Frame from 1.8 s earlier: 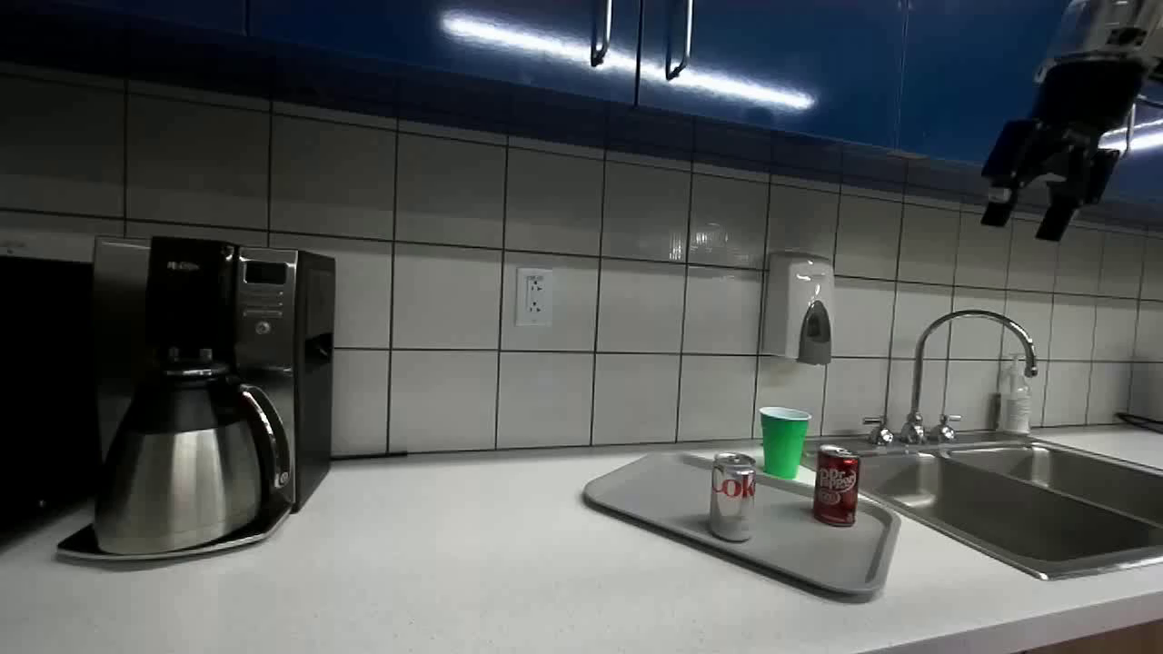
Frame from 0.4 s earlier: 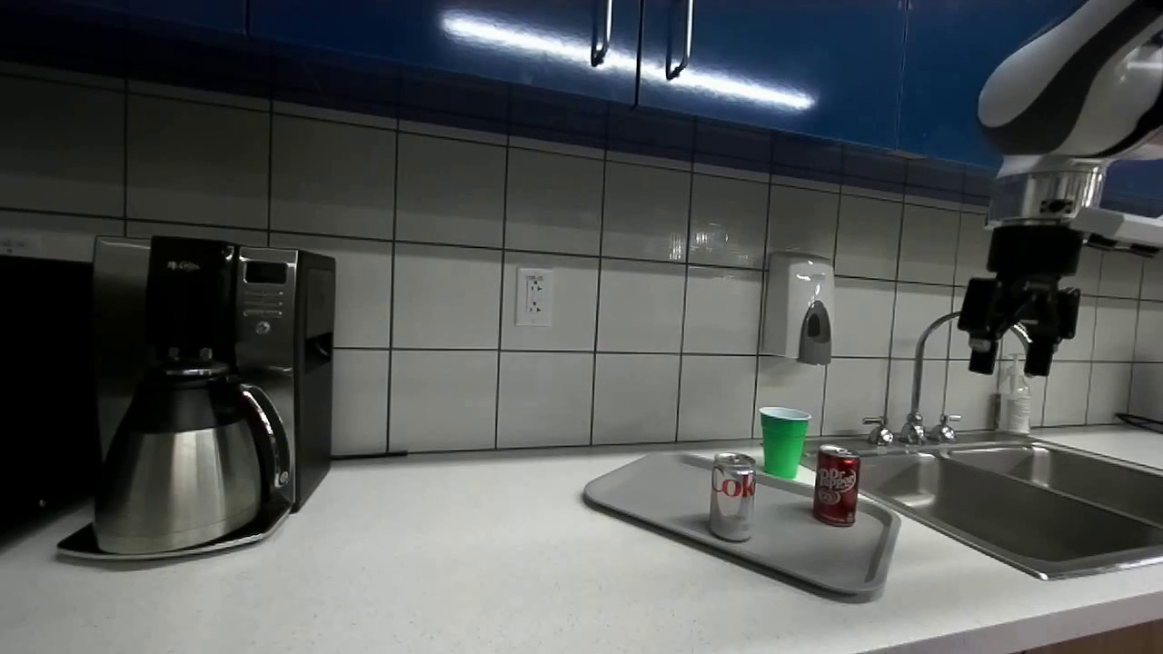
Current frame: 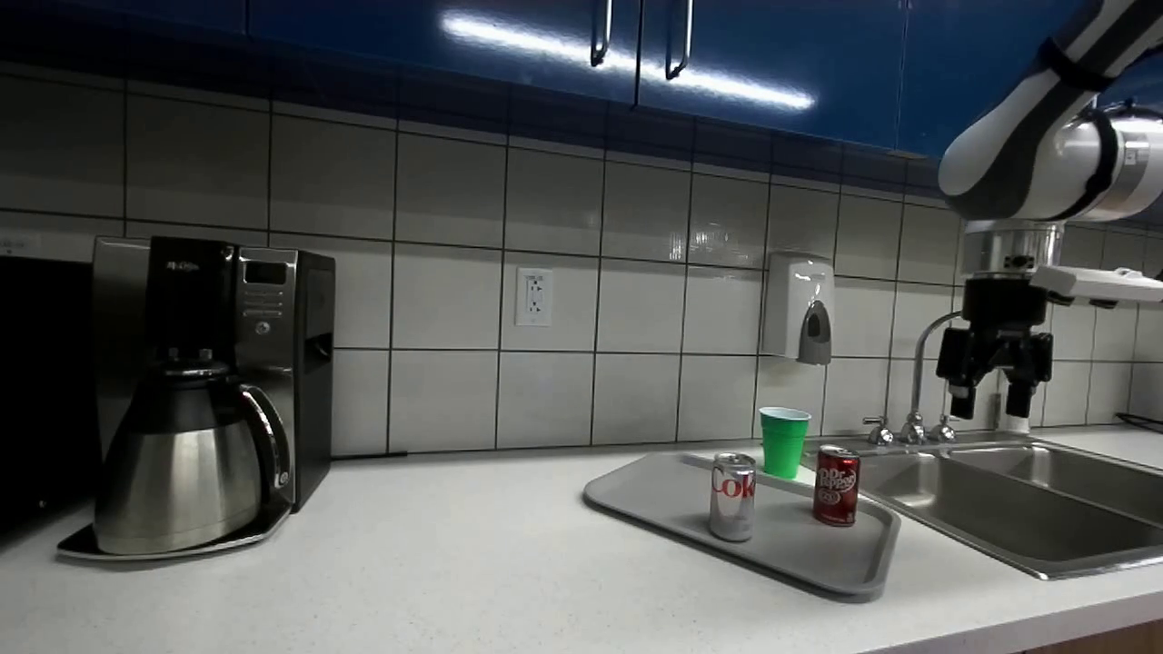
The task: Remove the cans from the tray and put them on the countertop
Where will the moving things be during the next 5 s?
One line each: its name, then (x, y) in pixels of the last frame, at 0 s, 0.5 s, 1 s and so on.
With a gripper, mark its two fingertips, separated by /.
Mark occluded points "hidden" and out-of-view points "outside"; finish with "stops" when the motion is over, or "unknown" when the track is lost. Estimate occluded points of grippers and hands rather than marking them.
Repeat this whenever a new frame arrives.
red Dr Pepper can: (836, 485) (836, 485) (836, 485) (836, 485) (836, 485) (836, 485) (836, 485) (838, 485) (833, 471) (845, 445) (896, 451)
gripper: (1012, 415)/(966, 419) (962, 427)/(916, 431) (922, 424)/(876, 428) (895, 429)/(848, 433) (884, 441)/(837, 446) (871, 451)/(825, 456) (868, 463)/(822, 469) (860, 468)/(826, 472) (854, 465)/(824, 469) (865, 429)/(834, 431) (917, 433)/(886, 435)

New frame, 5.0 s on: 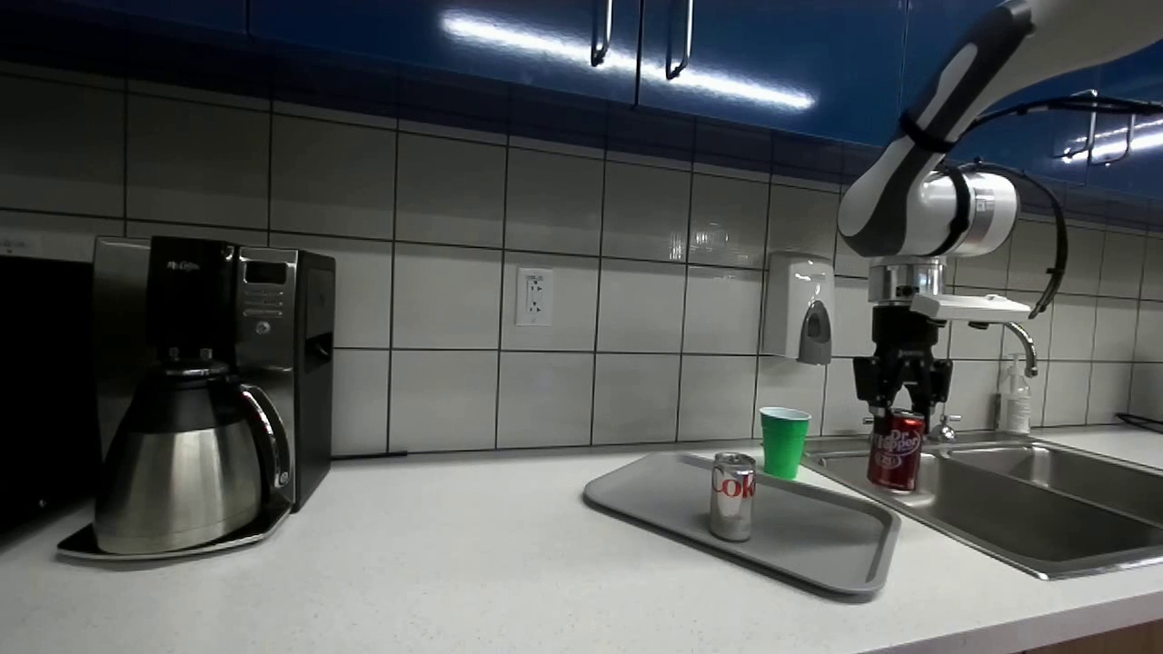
red Dr Pepper can: (896, 451) (915, 468) (934, 486) (952, 504) (954, 514) (956, 523) stops
gripper: (917, 433)/(886, 435) (962, 449)/(931, 454) (974, 470)/(943, 476) (973, 483)/(941, 490) (977, 494)/(945, 501) (977, 501)/(943, 508) (980, 485)/(931, 494) (971, 452)/(922, 459) (925, 425)/(877, 429) (873, 411)/(828, 415) (842, 409)/(798, 414)

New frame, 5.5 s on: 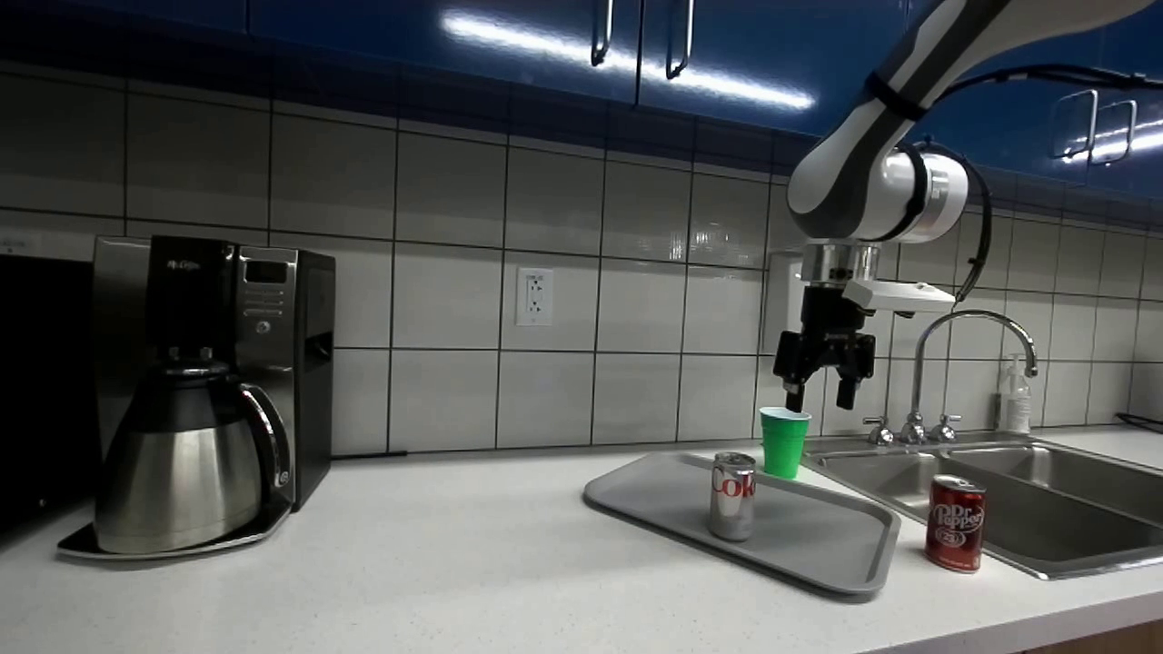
gripper: (841, 407)/(797, 411) (831, 413)/(788, 418) (801, 419)/(761, 427) (778, 430)/(736, 439) (770, 442)/(727, 453) (766, 462)/(723, 475) (757, 471)/(715, 484) (753, 474)/(710, 487) (751, 473)/(705, 484) (750, 473)/(703, 484) (743, 481)/(711, 489)

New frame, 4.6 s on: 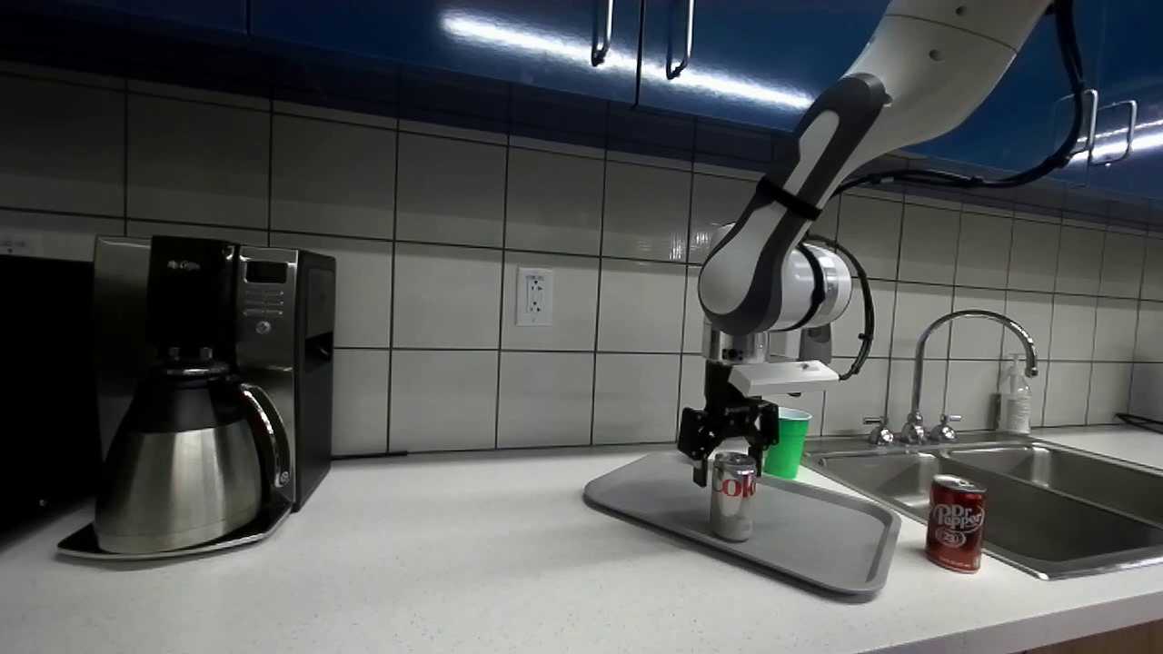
silver Diet Coke can: (732, 496) (730, 495) (725, 489) (712, 470) (700, 470) (680, 472) (668, 490) (667, 502) (668, 517) (670, 533) (671, 540)
gripper: (750, 473)/(703, 484) (743, 481)/(711, 489) (737, 473)/(706, 480) (727, 455)/(695, 462) (712, 456)/(681, 463) (692, 455)/(660, 463) (680, 469)/(648, 479) (678, 483)/(645, 497) (679, 500)/(647, 516) (680, 510)/(648, 528) (687, 501)/(638, 526)

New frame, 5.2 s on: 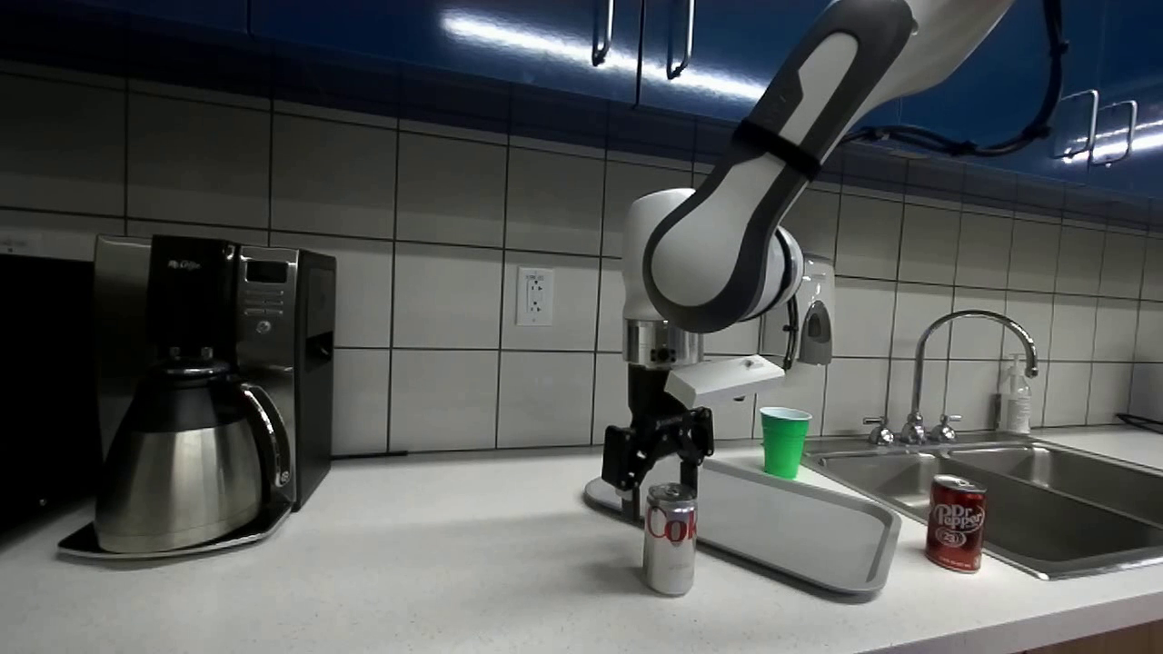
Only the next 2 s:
gripper: (684, 493)/(635, 518) (673, 436)/(623, 454) (680, 394)/(627, 405) (726, 381)/(671, 387) (786, 390)/(729, 395)

